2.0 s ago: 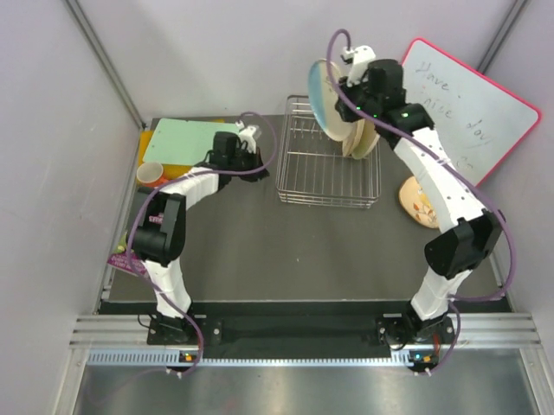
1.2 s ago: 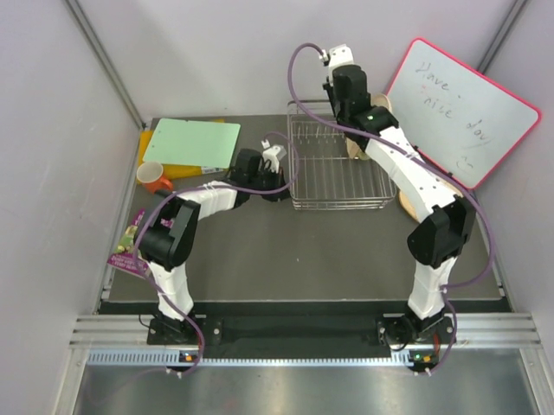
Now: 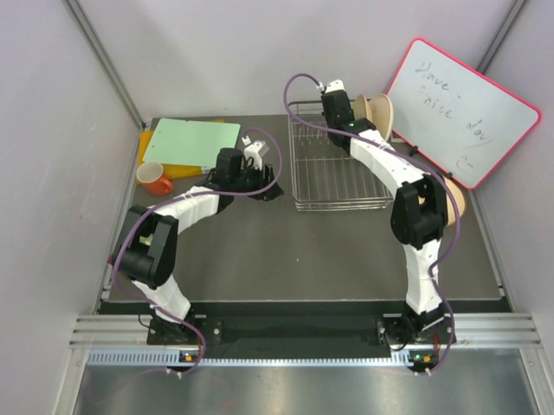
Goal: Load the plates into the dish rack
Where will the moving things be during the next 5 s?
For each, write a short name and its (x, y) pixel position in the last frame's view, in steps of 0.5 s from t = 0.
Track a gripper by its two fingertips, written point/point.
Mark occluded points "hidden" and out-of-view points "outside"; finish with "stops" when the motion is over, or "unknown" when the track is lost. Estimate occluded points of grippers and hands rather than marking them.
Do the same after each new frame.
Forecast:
beige plate with bird pattern: (433, 200) (433, 200) (433, 200) (433, 200) (433, 200) (433, 201) (433, 220) (396, 242) (372, 257) (365, 254) (359, 251)
robot's left gripper: (273, 190)/(283, 192) (272, 190)/(281, 192) (265, 187)/(278, 192) (269, 164)/(288, 181) (263, 174)/(283, 187) (256, 174)/(277, 186) (256, 174)/(276, 185) (250, 187)/(271, 194) (247, 228)/(265, 221) (250, 225)/(268, 219) (273, 236)/(291, 237)
robot's right gripper: (347, 128)/(349, 127) (345, 130)/(355, 127) (358, 111)/(379, 104) (422, 202)/(442, 188) (412, 227)/(426, 214) (418, 220)/(423, 215) (424, 238)/(424, 238) (399, 267)/(399, 267) (385, 288)/(385, 288) (379, 279)/(373, 263) (404, 247)/(407, 232)

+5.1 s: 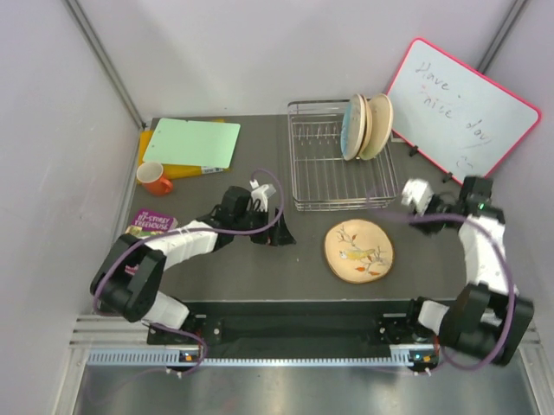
beige plate with bird pattern: (358, 251) (358, 251) (359, 251) (367, 253) (375, 256) (379, 259) (382, 264) (388, 258) (388, 237) (378, 221) (362, 185)
robot's left gripper: (278, 239)/(295, 241) (306, 244)/(321, 248) (321, 249)/(335, 254) (338, 263)/(347, 269) (345, 271)/(347, 272) (348, 276)/(349, 276) (345, 279)/(347, 280) (321, 219)/(327, 225) (278, 158)/(279, 158) (269, 169)/(269, 169) (267, 168)/(267, 168)
robot's right gripper: (410, 224)/(416, 210) (395, 223)/(399, 218) (387, 241)/(389, 238) (385, 242)/(386, 240) (384, 243)/(385, 241) (385, 250)/(385, 249) (385, 254)/(386, 252) (400, 247)/(401, 245) (400, 228)/(400, 226) (389, 207)/(390, 206) (372, 177)/(372, 176)

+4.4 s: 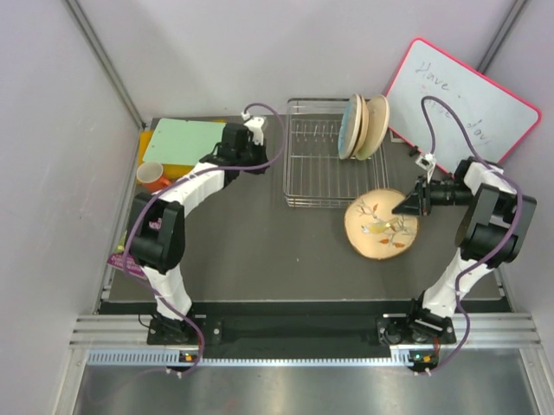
beige plate with bird pattern: (381, 224) (363, 190) (360, 136) (354, 94) (332, 99) hidden hidden hidden hidden hidden (341, 128)
robot's left gripper: (268, 165)/(268, 165) (265, 166)/(265, 166) (287, 180)/(287, 180) (259, 170)/(259, 170) (236, 174)/(236, 174) (236, 181)/(236, 181) (236, 185)/(236, 185) (237, 184)/(237, 184) (236, 185)/(236, 185) (236, 184)/(236, 184) (218, 171)/(240, 175)
robot's right gripper: (392, 211)/(393, 210) (373, 179)/(373, 178) (370, 120)/(371, 119) (359, 76)/(361, 76) (328, 93)/(332, 92) (341, 74)/(346, 73) (341, 94)/(344, 93) (345, 99)/(348, 98) (338, 116)/(341, 115) (341, 106)/(356, 100) (370, 71)/(409, 55)

